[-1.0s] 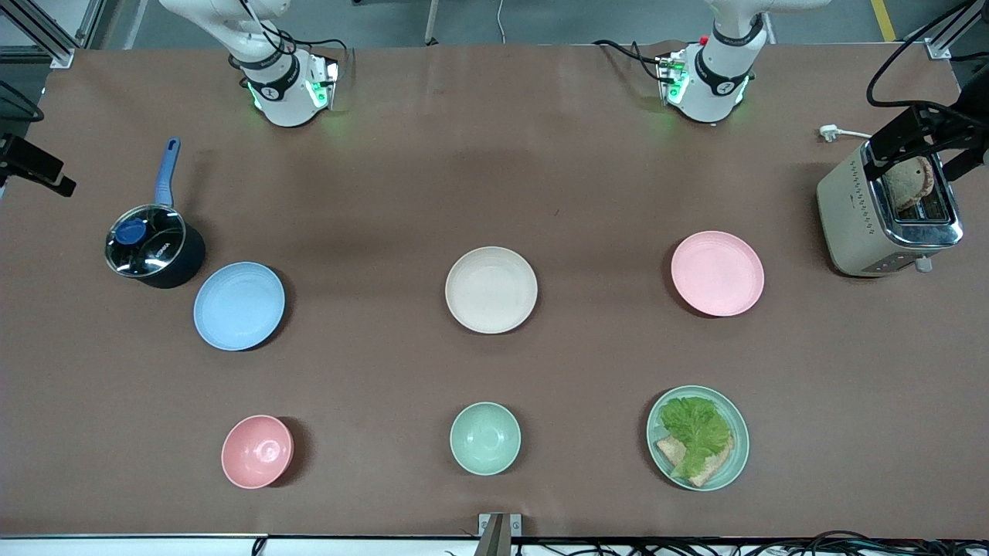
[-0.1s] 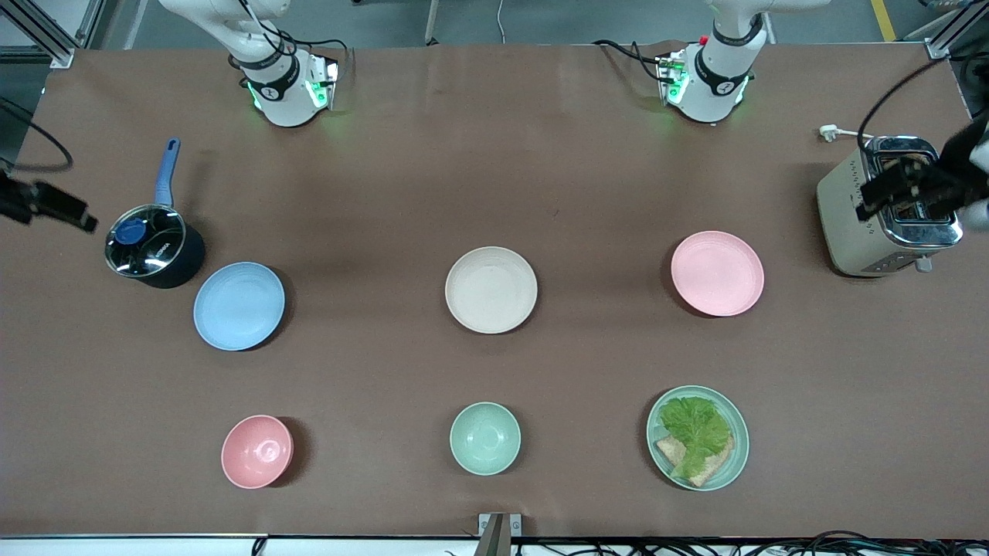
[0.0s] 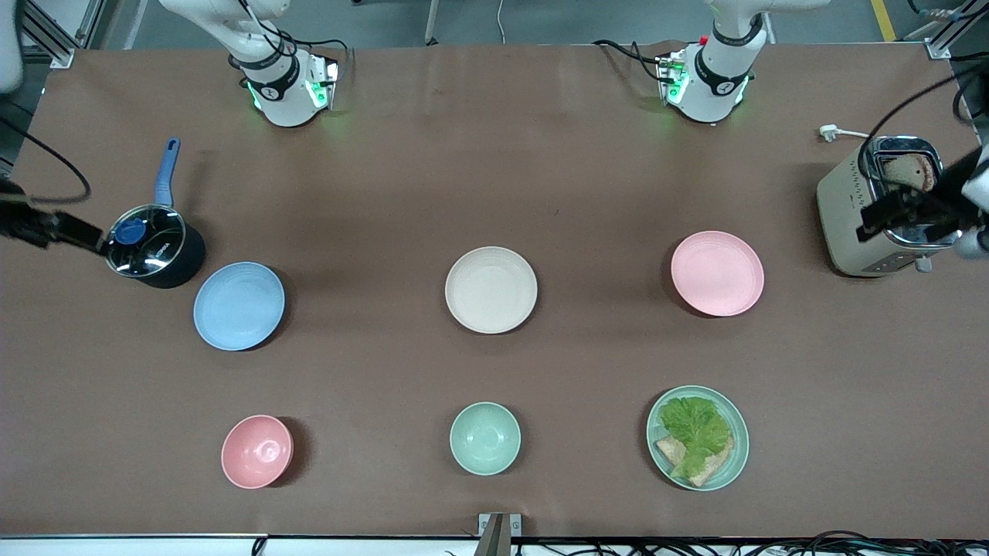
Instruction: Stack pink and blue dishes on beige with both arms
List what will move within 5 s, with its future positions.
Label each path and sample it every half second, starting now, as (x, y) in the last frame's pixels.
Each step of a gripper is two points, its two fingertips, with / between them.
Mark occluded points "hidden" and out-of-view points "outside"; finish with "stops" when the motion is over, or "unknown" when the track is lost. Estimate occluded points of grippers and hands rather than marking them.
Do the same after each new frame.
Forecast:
pink plate: (717, 273) (717, 273) (717, 273) (716, 274) (704, 276) (646, 273) (542, 282) (489, 288) stops
blue plate: (240, 306) (240, 306) (240, 306) (240, 307) (239, 313) (237, 317) (280, 318) (311, 317) (362, 296) (432, 279) (478, 276)
robot's left gripper: (861, 235)/(924, 235) (800, 272)/(843, 281) (759, 281)/(793, 290) (749, 282)/(763, 286) (759, 285)/(760, 286) (714, 281)/(715, 282) (584, 281)/(585, 281) (526, 280)/(527, 280) (534, 280)/(539, 280) (560, 299)/(594, 299) (708, 277)/(764, 283)
robot's right gripper: (51, 243)/(106, 250) (129, 307)/(167, 309) (166, 318)/(195, 315) (199, 311)/(211, 309) (194, 314)/(195, 314) (176, 316)/(177, 316) (233, 315)/(235, 316) (264, 313)/(265, 314) (310, 294)/(312, 294) (388, 278)/(390, 278) (438, 273)/(440, 273)

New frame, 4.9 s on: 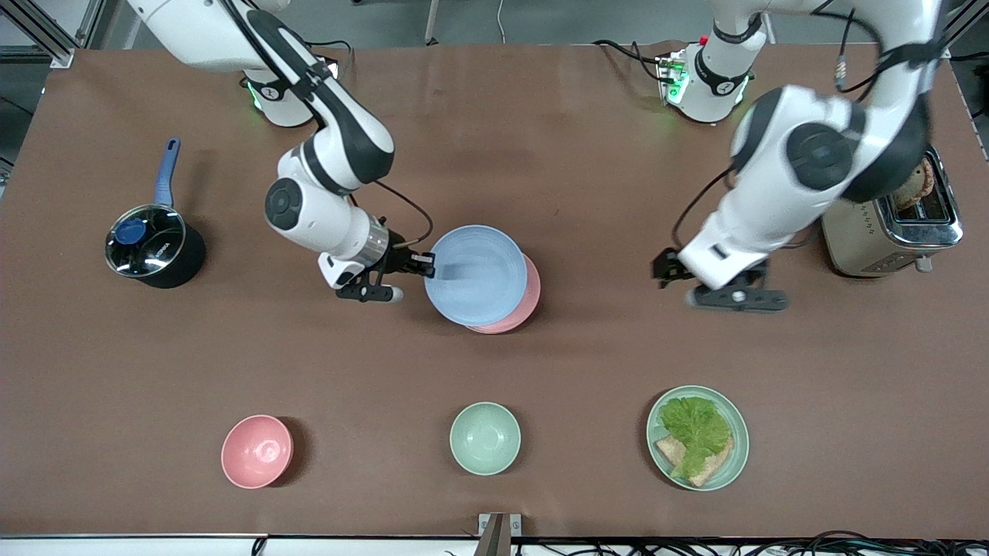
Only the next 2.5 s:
robot's left gripper: (664, 284)/(716, 288) (818, 237)/(883, 245) (899, 181)/(979, 187) (902, 172)/(974, 176) (896, 176)/(966, 179) (897, 184)/(965, 180)
robot's right gripper: (431, 273)/(432, 273) (449, 273)/(450, 273) (448, 276)/(452, 276) (421, 277)/(445, 278) (253, 256)/(298, 263) (84, 203)/(138, 216)

